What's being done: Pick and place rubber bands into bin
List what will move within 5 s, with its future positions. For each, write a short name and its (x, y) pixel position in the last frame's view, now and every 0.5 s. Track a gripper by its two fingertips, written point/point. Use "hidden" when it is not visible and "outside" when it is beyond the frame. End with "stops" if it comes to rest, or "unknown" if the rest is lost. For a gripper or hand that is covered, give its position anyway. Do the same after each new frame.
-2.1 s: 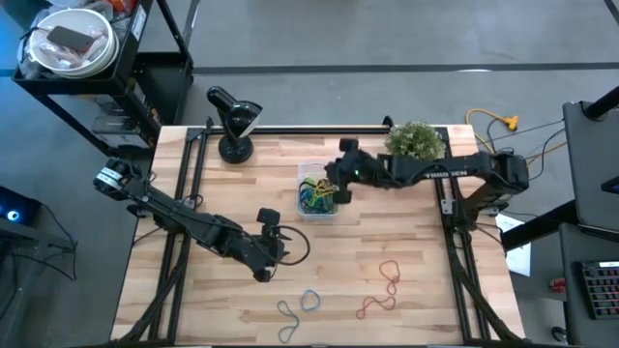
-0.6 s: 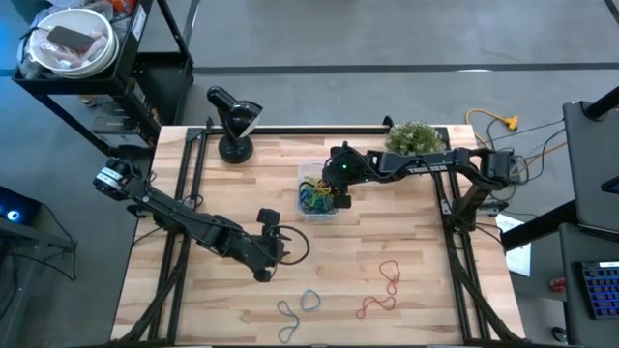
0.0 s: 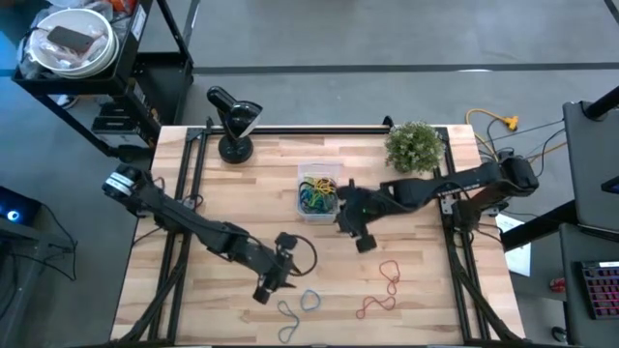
blue rubber band: (310, 301) (310, 301) (310, 301) (310, 301) (310, 300) (309, 299) hidden hidden hidden hidden (317, 178)
robot's left gripper: (302, 274)/(297, 285) (313, 284)/(309, 294) (314, 285)/(310, 295) (314, 286)/(310, 296) (311, 287)/(308, 296) (300, 286)/(299, 291) (282, 281)/(282, 281) (291, 259)/(291, 259) (299, 222)/(299, 222) (312, 186)/(312, 186) (313, 168)/(313, 168)
robot's right gripper: (337, 230)/(334, 223) (350, 249)/(348, 243) (356, 251)/(355, 245) stops

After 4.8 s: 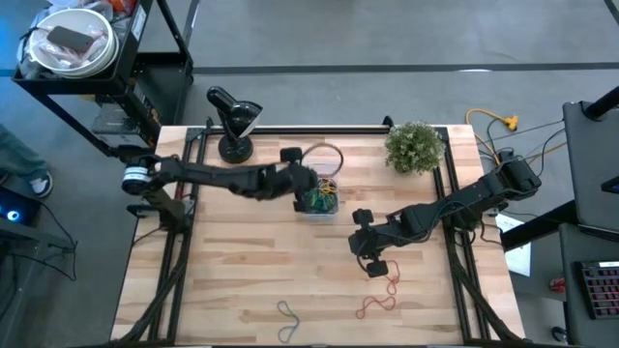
robot's left gripper: (314, 173)/(314, 173) (314, 172)/(314, 172) (315, 174)/(316, 180) (312, 174)/(313, 184) (300, 213)/(299, 224) (296, 226)/(295, 238) stops
robot's right gripper: (353, 251)/(352, 248) (354, 251)/(353, 247) (354, 249)/(354, 246) (358, 250)/(357, 247) (385, 259)/(384, 256) (384, 267)/(383, 262) (386, 265)/(385, 260) (387, 262)/(387, 262) (365, 253)/(365, 253) (349, 238)/(349, 237) (337, 208)/(337, 208)

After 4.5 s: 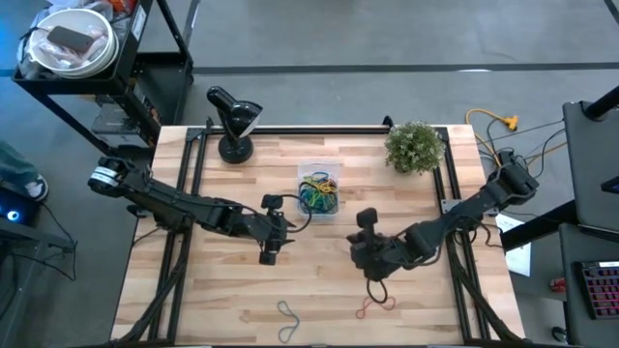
robot's left gripper: (295, 226)/(294, 238) (295, 226)/(294, 238) (289, 228)/(288, 239) (289, 228)/(288, 239) (288, 228)/(288, 239) (288, 228)/(288, 239) (289, 248)/(287, 259) (292, 287)/(287, 298) (287, 303)/(284, 313) (286, 297)/(284, 308) (282, 297)/(281, 306)
robot's right gripper: (349, 238)/(349, 237) (337, 208)/(337, 208) (323, 171)/(323, 171) (321, 166)/(321, 166) (321, 181)/(321, 181) (321, 196)/(321, 190) (326, 220)/(324, 211) (349, 243)/(347, 236) (360, 254)/(359, 247) stops

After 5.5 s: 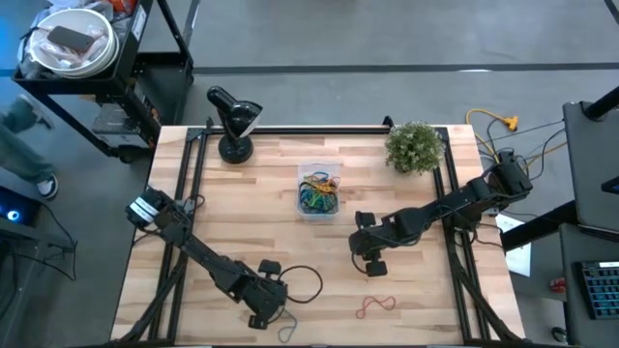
long teal rubber band: (288, 322) (287, 322) (286, 320) (294, 274) (307, 227) (318, 192) (319, 182) (317, 184) stops
robot's left gripper: (277, 300)/(275, 306) (276, 301)/(276, 303) (281, 296)/(281, 296) (294, 263)/(294, 263) (299, 208)/(299, 208) (311, 168)/(311, 168) (317, 170)/(317, 170) (317, 174)/(318, 179) (310, 197)/(311, 206) (304, 239)/(302, 249) (303, 246)/(301, 256)
robot's right gripper: (356, 254)/(355, 248) (356, 254)/(355, 248) (356, 254)/(355, 248) (356, 253)/(355, 249) (356, 253)/(355, 249) (355, 252)/(354, 247) (356, 251)/(355, 248) (355, 251)/(355, 248) (357, 257)/(356, 254) (365, 292)/(364, 288) (370, 299)/(369, 295)

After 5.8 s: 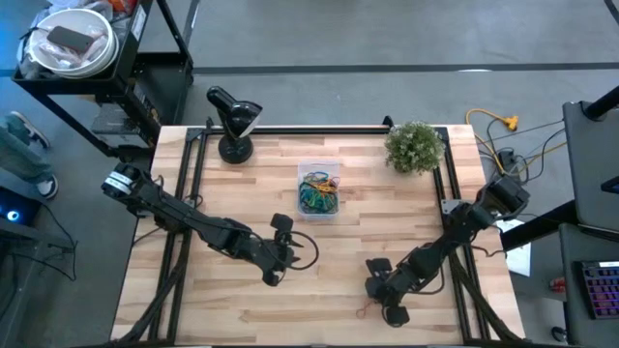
red rubber band: (375, 306) (375, 305) (374, 304) (374, 304) (373, 298) (359, 271) (338, 231) (316, 194) (312, 181) stops
robot's left gripper: (303, 246)/(300, 256) (303, 246)/(301, 257) (303, 247)/(301, 257) (303, 247)/(301, 257) (303, 247)/(301, 257) (303, 247)/(301, 257) (288, 239)/(286, 249) (262, 226)/(263, 236) (255, 224)/(256, 234) (256, 224)/(257, 234) (263, 228)/(264, 238)
robot's right gripper: (376, 304)/(375, 300) (382, 304)/(380, 297) (381, 306)/(380, 298) (379, 298)/(379, 297) (371, 288)/(371, 288) (353, 258)/(353, 258) (339, 213)/(339, 213) (320, 188)/(320, 188) (314, 172)/(314, 171) (315, 175)/(315, 175) (311, 181)/(311, 174)

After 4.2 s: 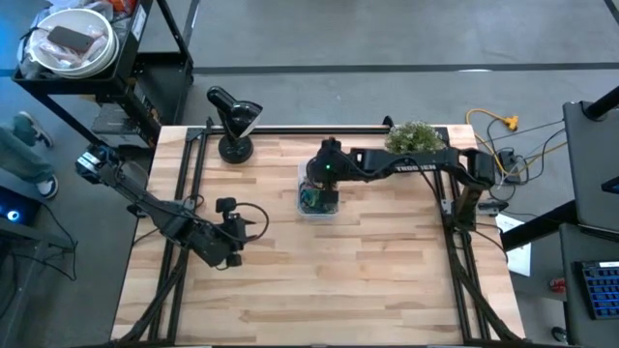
robot's left gripper: (255, 224)/(256, 234) (257, 225)/(259, 235) (271, 230)/(271, 241) (287, 211)/(288, 222) (273, 194)/(274, 205) (250, 188)/(252, 199) (243, 188)/(245, 198) stops
robot's right gripper: (315, 173)/(315, 172) (313, 180)/(313, 178) (312, 181)/(312, 173) (315, 190)/(313, 182) (347, 187)/(346, 179) (370, 196)/(369, 189) (372, 199)/(372, 192) (391, 197)/(390, 190) (390, 201)/(390, 194) (387, 204)/(387, 198) (393, 213)/(392, 207)

